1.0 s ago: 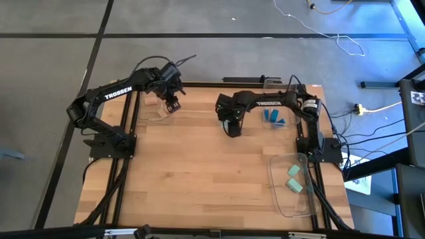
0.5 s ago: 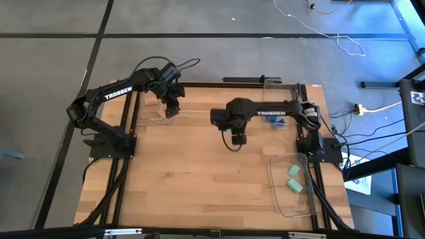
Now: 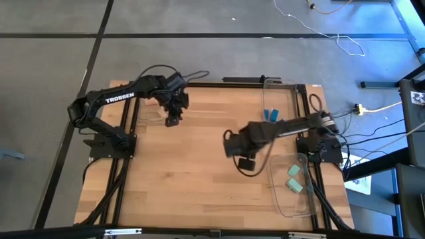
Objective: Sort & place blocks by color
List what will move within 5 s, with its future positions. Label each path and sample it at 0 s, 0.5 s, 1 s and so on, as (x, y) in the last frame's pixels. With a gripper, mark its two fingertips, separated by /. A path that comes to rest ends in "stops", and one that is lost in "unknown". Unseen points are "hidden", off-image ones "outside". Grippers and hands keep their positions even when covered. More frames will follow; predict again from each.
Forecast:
robot's left gripper: (182, 113)/(182, 118) (185, 124)/(184, 130) (186, 128)/(186, 134) (186, 128)/(185, 134) (184, 126)/(183, 131) (181, 126)/(181, 126) (170, 121)/(170, 121) (156, 124)/(156, 124) (143, 117)/(143, 117) (137, 118)/(137, 118) (144, 124)/(144, 124)
robot's right gripper: (247, 151)/(248, 145) (281, 163)/(285, 158) (288, 176)/(292, 171) (289, 176)/(295, 169) (292, 173)/(292, 173) (279, 156)/(279, 156) (270, 134)/(270, 134) (265, 138)/(265, 138) (271, 133)/(271, 133) (277, 132)/(277, 132) (272, 135)/(272, 135)

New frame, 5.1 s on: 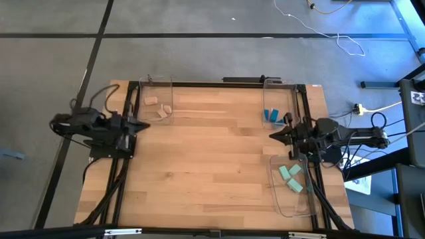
robot's left gripper: (149, 125)/(149, 125) (162, 134)/(162, 134) (165, 138)/(165, 138) stops
robot's right gripper: (269, 136)/(269, 136) (265, 142)/(265, 142) (265, 147)/(265, 147) (267, 153)/(267, 153) (268, 159)/(268, 159) stops

